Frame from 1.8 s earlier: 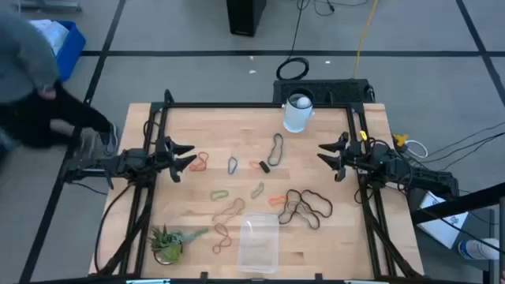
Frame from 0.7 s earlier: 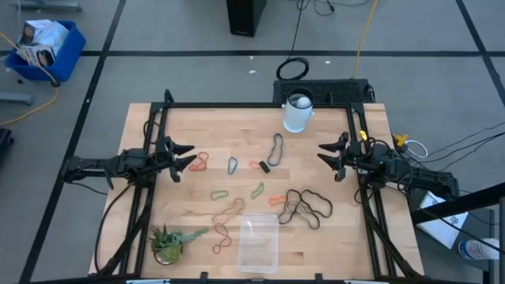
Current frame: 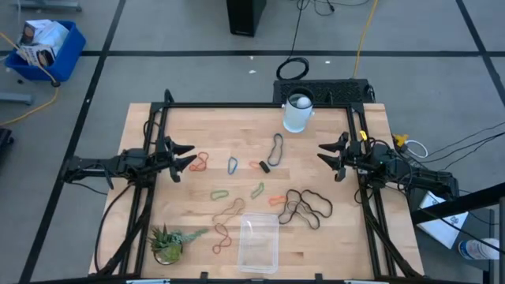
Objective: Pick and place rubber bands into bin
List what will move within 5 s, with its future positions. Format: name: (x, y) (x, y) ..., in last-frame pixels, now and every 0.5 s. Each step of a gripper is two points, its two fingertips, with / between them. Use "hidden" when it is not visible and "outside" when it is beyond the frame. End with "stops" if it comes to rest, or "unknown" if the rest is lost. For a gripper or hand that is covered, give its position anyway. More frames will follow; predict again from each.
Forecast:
robot's right gripper: (315, 156)/(317, 149) (315, 156)/(317, 149) (316, 147)/(319, 141) (314, 140)/(319, 134) (301, 143)/(304, 135) (300, 178)/(300, 169) (290, 192)/(288, 183) (282, 196)/(281, 189) (286, 204)/(283, 198) (283, 211)/(280, 205) (280, 217)/(277, 211)

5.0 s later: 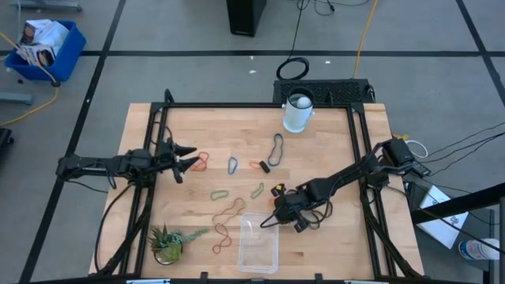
black rubber band: (290, 206) (290, 206) (284, 196) (279, 186) (275, 180) (272, 192) (268, 221) (265, 241) (266, 238) (264, 235) (259, 235)
robot's right gripper: (280, 217)/(277, 211) (281, 216)/(278, 211) (282, 213)/(281, 212) (276, 192)/(276, 192) (277, 161)/(277, 161) (272, 185)/(272, 185) (267, 225)/(267, 225) (258, 240)/(258, 240) (258, 229)/(258, 229) stops

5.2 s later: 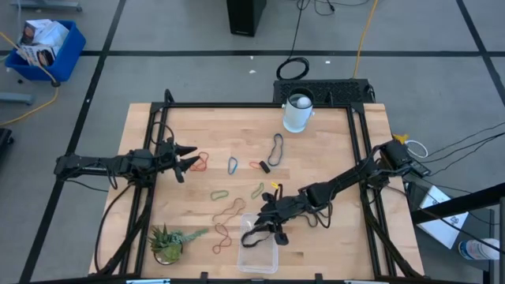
black rubber band: (301, 215) (301, 215) (301, 215) (301, 215) (301, 215) (301, 214) (288, 195) (279, 190) (270, 209) (263, 226) (260, 233)
robot's right gripper: (256, 231)/(254, 225) (268, 230)/(263, 220) (293, 200)/(292, 192) (293, 206)/(292, 199) (293, 207)/(293, 202) (293, 205)/(293, 205) (284, 189)/(284, 189) (280, 172)/(280, 172) (265, 199)/(265, 199) (261, 223)/(261, 223) (262, 227)/(262, 227)

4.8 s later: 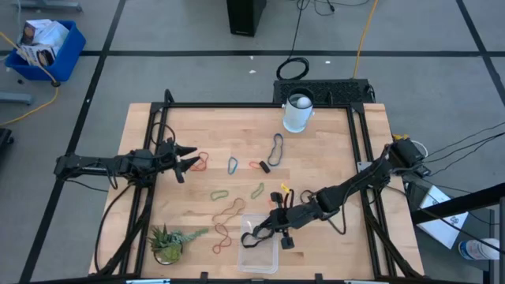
black rubber band: (317, 204) (317, 204) (317, 204) (317, 204) (317, 204) (317, 204) (317, 204) (317, 204) (317, 204) (318, 204) (302, 192)
robot's right gripper: (261, 226)/(261, 226) (262, 229)/(262, 228) (263, 232)/(261, 226) (273, 217)/(272, 208) (300, 196)/(300, 189) (310, 187)/(313, 181) (310, 189)/(314, 183) (309, 191)/(313, 186) (315, 196)/(318, 192) (316, 193)/(316, 192) (303, 186)/(303, 186)

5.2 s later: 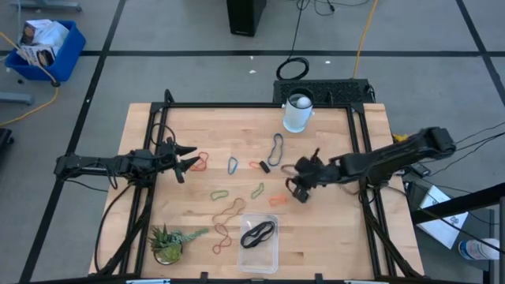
black rubber band: (294, 186) (285, 176) (284, 190) (270, 217) (258, 239) stops
robot's right gripper: (291, 180)/(291, 180) (282, 162)/(282, 162) (277, 175)/(277, 175) (259, 220)/(259, 220) (254, 232)/(254, 232) (259, 231)/(259, 230) (259, 233)/(258, 228) (263, 225)/(260, 216) (275, 199)/(274, 189) (275, 187)/(275, 179) (279, 196)/(279, 189)

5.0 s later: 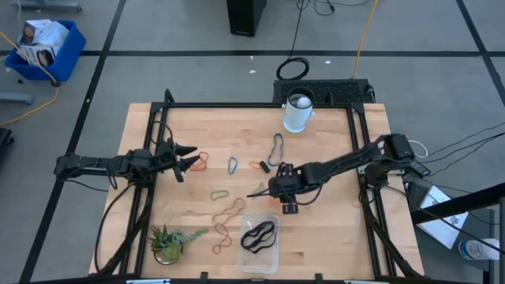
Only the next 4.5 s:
orange rubber band: (278, 200) (278, 200) (278, 200) (277, 187) (276, 173) (275, 159) (264, 195) (252, 226) (253, 232) (254, 233)
robot's right gripper: (279, 196)/(279, 189) (280, 196)/(281, 190) (281, 199)/(282, 196) (282, 197)/(282, 197) (277, 175)/(277, 175) (279, 163)/(279, 163) (266, 193)/(266, 193) (260, 226)/(260, 226) (264, 230)/(264, 230) (264, 230)/(264, 230)

